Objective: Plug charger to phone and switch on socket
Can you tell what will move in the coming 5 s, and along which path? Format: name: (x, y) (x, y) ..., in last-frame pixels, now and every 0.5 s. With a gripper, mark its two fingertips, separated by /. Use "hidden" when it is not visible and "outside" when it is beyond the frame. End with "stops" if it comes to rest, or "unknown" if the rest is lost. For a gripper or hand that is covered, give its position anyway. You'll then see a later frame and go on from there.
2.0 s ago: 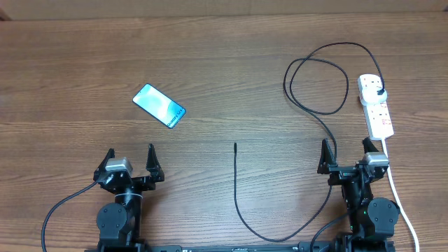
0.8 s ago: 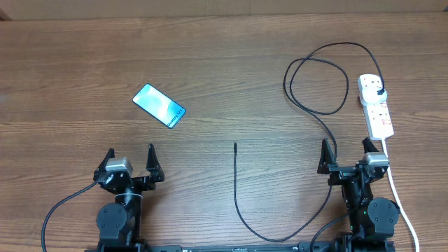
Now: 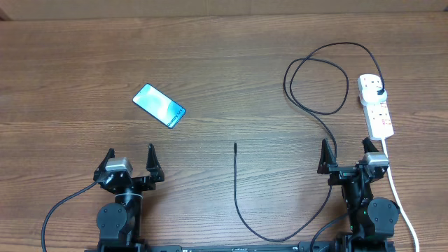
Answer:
robot's left gripper: (114, 150)/(151, 146) (114, 150)/(151, 146) (114, 150)/(151, 146) (114, 150)/(151, 146) (114, 150)/(151, 146) (114, 150)/(151, 146) (114, 150)/(151, 146) (114, 150)/(151, 146) (116, 150)/(153, 146) (105, 144)/(145, 141) (104, 119)/(143, 112)

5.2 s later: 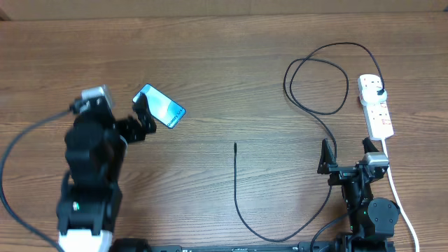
robot's left gripper: (104, 103)/(143, 94) (125, 89)/(160, 81) (127, 90)/(158, 72) (138, 90)/(165, 66) (151, 96)/(175, 72) (150, 112)/(168, 84) (148, 110)/(167, 83) (151, 112)/(170, 88) (150, 116)/(170, 94) (151, 119)/(171, 97) (152, 119)/(171, 97)

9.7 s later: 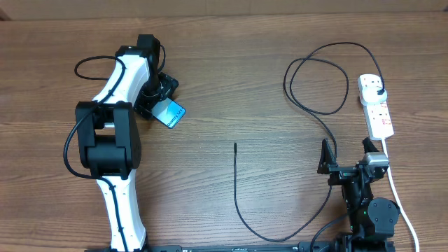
blue-screen smartphone: (159, 106) (159, 106) (159, 106) (159, 106) (159, 106) (159, 106) (159, 106) (159, 106) (158, 102) (170, 88) (196, 81)
robot's left gripper: (151, 118)/(170, 95) (151, 118)/(170, 96) (151, 117)/(169, 96) (152, 117)/(169, 97) (152, 116)/(169, 97) (153, 115)/(167, 98) (153, 115)/(167, 98) (153, 115)/(167, 98) (152, 113)/(167, 97) (159, 94)/(173, 77) (199, 84)/(209, 62)

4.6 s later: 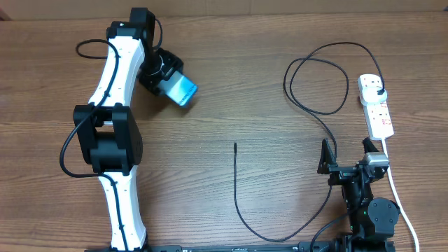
blue-screen smartphone: (173, 85) (202, 80) (231, 75) (230, 74) (230, 74) (230, 74) (230, 75) (227, 77) (217, 84) (206, 92) (203, 93)
robot's left gripper: (167, 92)/(181, 74) (206, 83)/(214, 60) (227, 82)/(234, 57) (228, 82)/(234, 56) (228, 81)/(235, 56) (229, 80)/(235, 55) (227, 82)/(234, 57) (225, 83)/(233, 60) (213, 91)/(225, 70) (197, 103)/(212, 85) (195, 105)/(211, 87)

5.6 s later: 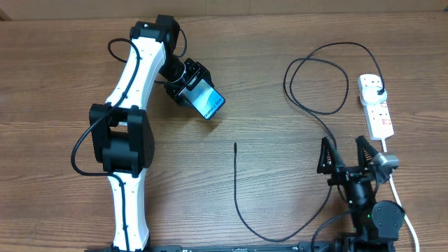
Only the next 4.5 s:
blue-screen smartphone: (201, 95) (201, 95) (201, 95) (218, 100) (242, 106) (260, 110) (265, 111) stops
robot's left gripper: (196, 105)/(212, 87) (196, 105)/(212, 87) (196, 105)/(212, 86) (208, 108)/(221, 88) (237, 115)/(251, 95) (260, 118)/(275, 98) (262, 119)/(276, 99) stops
robot's right gripper: (327, 138)/(359, 137) (312, 112)/(339, 112) (282, 104)/(290, 117) (264, 109)/(274, 123) (257, 109)/(270, 121) (260, 111)/(272, 122) (264, 113)/(271, 119) (266, 114)/(271, 118) (268, 114)/(271, 117) (270, 115)/(271, 116)

